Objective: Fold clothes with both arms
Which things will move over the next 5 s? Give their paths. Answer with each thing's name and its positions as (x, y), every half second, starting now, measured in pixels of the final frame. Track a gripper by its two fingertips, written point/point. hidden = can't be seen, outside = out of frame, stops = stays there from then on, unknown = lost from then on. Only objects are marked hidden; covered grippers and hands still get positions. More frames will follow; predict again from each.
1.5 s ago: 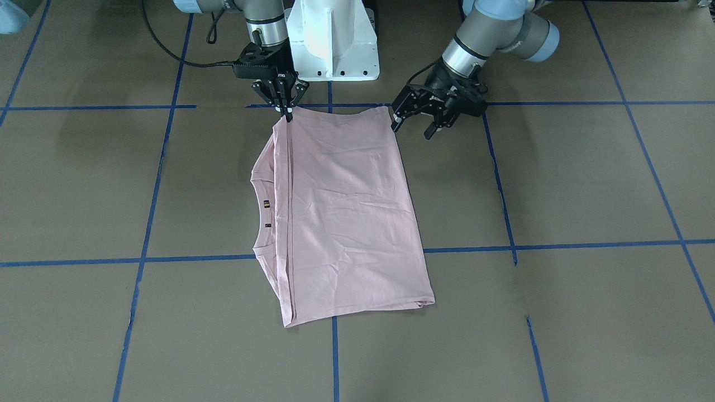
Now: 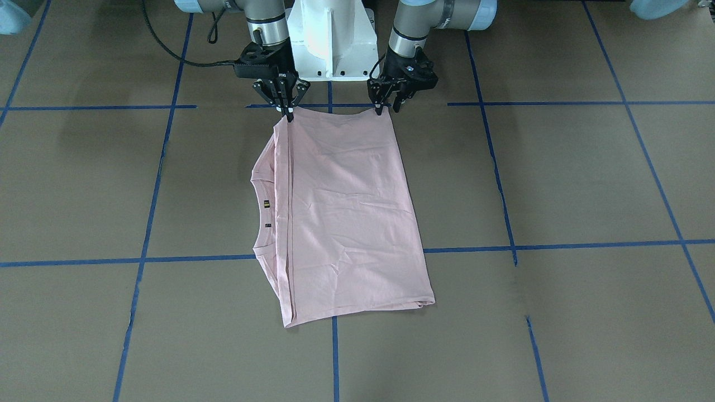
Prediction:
pink shirt: (338, 217) (338, 217) (338, 217) (337, 200) (333, 170) (331, 154) (333, 167) (333, 180) (334, 192) (334, 205) (334, 205)
robot's left gripper: (393, 112)/(377, 114) (389, 110)/(375, 111) (381, 112)/(381, 112) (379, 106)/(378, 106) (376, 69)/(375, 69) (378, 37)/(377, 37) (385, 99)/(384, 99) (396, 145)/(395, 145) (408, 202)/(405, 202) (458, 255)/(427, 252) (472, 246)/(426, 239)
robot's right gripper: (291, 121)/(289, 121) (291, 121)/(289, 121) (291, 121)/(289, 121) (291, 120)/(290, 119) (286, 93)/(285, 93) (280, 66)/(278, 66) (291, 103)/(289, 102) (290, 147)/(289, 147) (296, 211)/(294, 210) (290, 279)/(259, 276) (291, 275)/(246, 274)

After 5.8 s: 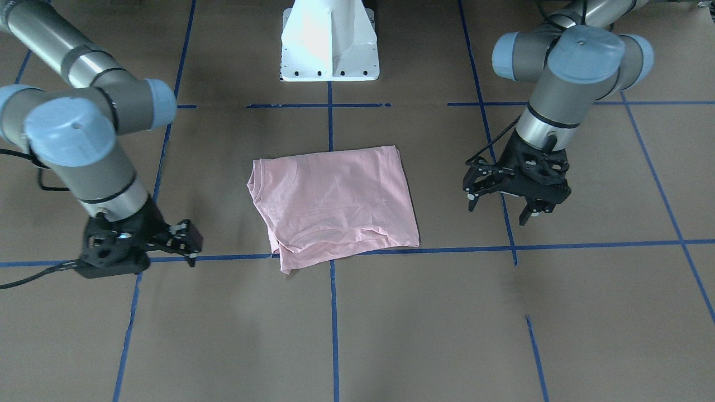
robot's left gripper: (522, 223)/(475, 209) (640, 225)/(588, 207) outside/(701, 177) outside outside stops
robot's right gripper: (191, 263)/(141, 270) (49, 257)/outside outside outside outside outside outside stops

